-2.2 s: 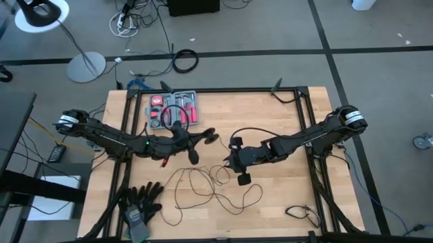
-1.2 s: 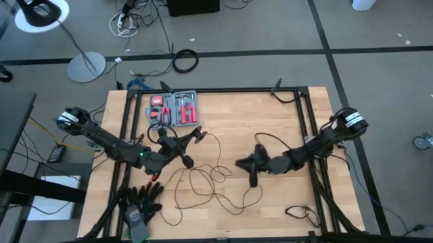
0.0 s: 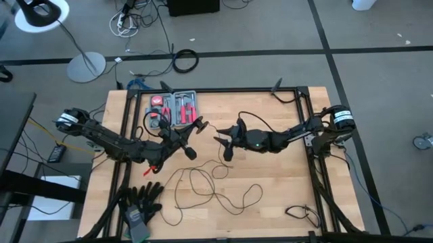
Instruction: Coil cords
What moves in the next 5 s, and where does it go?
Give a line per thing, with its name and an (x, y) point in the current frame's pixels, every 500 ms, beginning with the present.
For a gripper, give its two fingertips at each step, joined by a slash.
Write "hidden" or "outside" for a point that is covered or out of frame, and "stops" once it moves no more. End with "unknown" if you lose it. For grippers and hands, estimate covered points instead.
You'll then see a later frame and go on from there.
black spool: (202, 128) (202, 127) (202, 126) (202, 126) (202, 126) (205, 127) (206, 127) (208, 126) (215, 128) (222, 131) (223, 133)
robot's left gripper: (194, 125)/(194, 125) (193, 124)/(193, 124) (193, 124)/(193, 124) (193, 123)/(193, 123) (193, 123)/(193, 123) (199, 127)/(199, 127) (197, 124)/(197, 124) (199, 122)/(199, 122) (209, 129)/(209, 129) (219, 130)/(219, 130) (219, 133)/(219, 133)
robot's right gripper: (214, 136)/(216, 130) (213, 134)/(215, 129) (216, 131)/(218, 126) (216, 135)/(217, 134) (213, 139)/(213, 139) (205, 140)/(205, 140) (212, 139)/(212, 139) (208, 143)/(208, 143) (216, 147)/(216, 147) (223, 149)/(223, 149) (215, 151)/(215, 151)

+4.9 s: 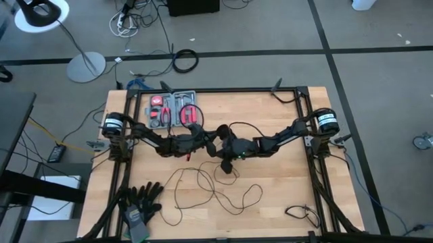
black spool: (223, 132) (223, 137) (221, 137) (217, 135) (215, 133) (215, 133) (215, 133) (216, 132) (217, 131) (219, 133) (218, 136)
robot's left gripper: (220, 132)/(220, 132) (219, 136)/(219, 136) (220, 138)/(220, 138) (214, 135)/(214, 135) (209, 132)/(209, 132) (210, 132)/(210, 132) (210, 132)/(210, 132) (211, 131)/(211, 131) (211, 128)/(211, 128) (216, 132)/(216, 132) (213, 138)/(213, 138)
robot's right gripper: (215, 153)/(215, 153) (216, 141)/(216, 141) (230, 134)/(230, 134) (236, 136)/(236, 136) (232, 141)/(233, 139) (231, 140)/(234, 136) (230, 137)/(232, 134) (229, 137)/(229, 136) (221, 144)/(221, 144) (214, 143)/(214, 143) (216, 139)/(216, 139)

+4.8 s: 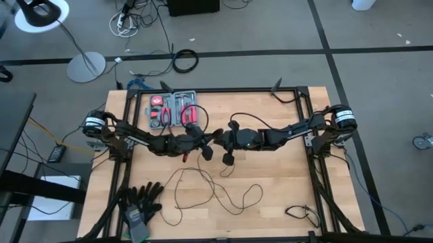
black spool: (219, 134) (217, 138) (219, 138) (221, 135) (222, 131) (223, 131) (224, 136) (223, 140) (222, 143) (221, 146) (214, 140)
robot's right gripper: (214, 141)/(214, 141) (217, 142)/(217, 142) (225, 143)/(225, 143) (226, 146)/(226, 146) (222, 145)/(222, 145) (222, 147)/(222, 147) (221, 146)/(221, 146) (221, 148)/(221, 148) (227, 144)/(227, 144) (229, 145)/(230, 143) (233, 148)/(235, 143)

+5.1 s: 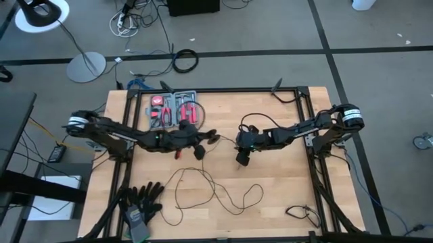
black spool: (213, 138) (206, 137) (204, 137) (204, 136) (205, 135) (205, 134) (205, 133) (205, 130) (204, 128) (197, 113) (188, 107)
thin dark cord: (213, 185) (213, 184) (213, 183) (214, 182) (214, 181) (213, 182) (212, 182) (212, 183) (212, 184) (217, 181) (221, 178)
robot's left gripper: (207, 135)/(207, 135) (200, 133)/(200, 133) (200, 135)/(200, 135) (199, 135)/(199, 135) (200, 134)/(200, 134) (200, 131)/(200, 131) (200, 132)/(200, 132) (201, 132)/(201, 132) (198, 125)/(198, 125) (191, 111)/(191, 111) (181, 106)/(181, 106)
robot's right gripper: (235, 148)/(237, 144) (247, 153)/(249, 148) (236, 148)/(238, 144) (232, 142)/(234, 138) (246, 137)/(248, 132) (216, 149)/(217, 145) (212, 138)/(213, 135) (208, 138)/(209, 136) (223, 155)/(223, 155) (261, 160)/(261, 160) (279, 166)/(279, 166)

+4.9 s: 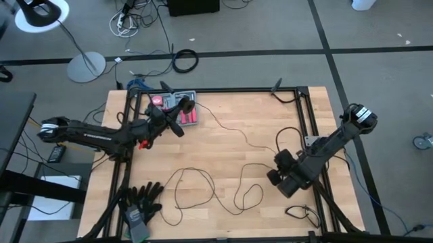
black spool: (188, 106) (189, 111) (194, 122) (200, 130) (207, 133) (214, 136) (215, 134) (215, 136) (215, 134) stops
thin dark cord: (221, 178) (219, 178) (214, 180) stops
robot's left gripper: (181, 105)/(181, 105) (184, 110)/(184, 110) (189, 121)/(189, 121) (194, 127)/(194, 127) (201, 131)/(201, 131) (208, 134)/(208, 134) (209, 131)/(209, 131) (209, 132)/(209, 132) (209, 132)/(209, 132) (208, 130)/(208, 130) (206, 127)/(206, 127)
robot's right gripper: (279, 164)/(279, 164) (277, 175)/(281, 171) (251, 153)/(255, 148) (226, 147)/(226, 144) (229, 138)/(230, 135) (227, 134)/(229, 127) (224, 134)/(226, 127) (222, 134)/(223, 131) (226, 132)/(227, 130) (228, 134)/(228, 134) (204, 147)/(204, 147)

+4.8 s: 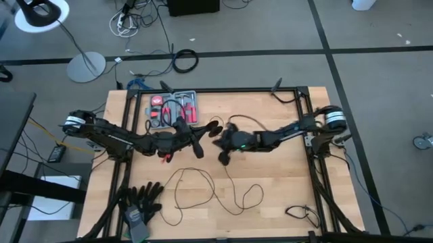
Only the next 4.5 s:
black spool: (216, 131) (210, 132) (208, 136) (207, 142) stops
robot's left gripper: (208, 127)/(208, 127) (204, 129)/(204, 129) (204, 134)/(204, 134) (204, 138)/(204, 138) (203, 140)/(203, 140) (203, 142)/(203, 142) (198, 136)/(198, 136) (196, 139)/(196, 139) (199, 137)/(199, 137) (199, 137)/(199, 137)
robot's right gripper: (212, 144)/(212, 144) (203, 146)/(203, 145) (206, 144)/(206, 144) (209, 143)/(209, 143) (212, 142)/(213, 142) (219, 147)/(220, 143) (225, 150)/(226, 144) (247, 158)/(248, 156) (238, 145)/(239, 143) (216, 146)/(218, 143)

